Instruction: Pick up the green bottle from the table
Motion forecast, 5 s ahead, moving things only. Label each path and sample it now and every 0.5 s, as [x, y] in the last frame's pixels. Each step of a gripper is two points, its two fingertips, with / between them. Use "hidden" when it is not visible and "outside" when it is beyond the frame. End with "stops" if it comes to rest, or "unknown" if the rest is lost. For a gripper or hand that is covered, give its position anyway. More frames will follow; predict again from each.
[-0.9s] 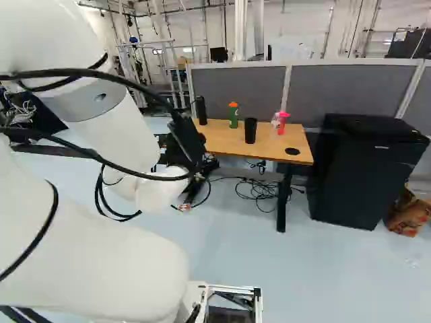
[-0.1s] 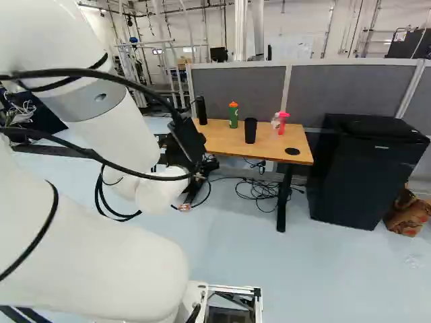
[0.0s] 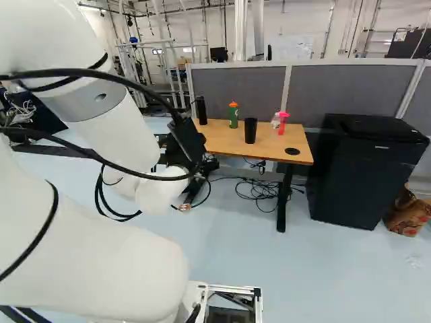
green bottle with orange cap: [233, 115] [233, 118] [236, 123] [238, 131] [231, 138] [218, 145] [211, 148] stops
black robot gripper: [218, 164]/[189, 154] [218, 164]/[189, 154] [218, 164]/[189, 154] [218, 164]/[189, 154] [218, 164]/[189, 154] [218, 164]/[189, 155] [218, 159]/[190, 150] [220, 154]/[194, 145] [223, 154]/[198, 145] [225, 154]/[202, 144] [223, 152]/[203, 144]

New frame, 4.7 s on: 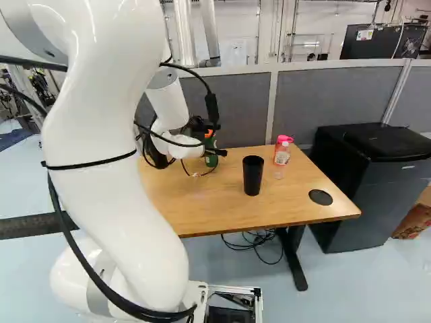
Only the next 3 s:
green bottle with orange cap: [211, 149] [210, 148] [208, 146] [200, 142] [192, 141] [192, 143] [194, 148]
black robot gripper: [226, 153]/[203, 144] [221, 151]/[203, 144] [216, 148]/[202, 143] [209, 145]/[194, 140] [202, 144]/[185, 139] [201, 147]/[185, 142] [205, 151]/[187, 146]

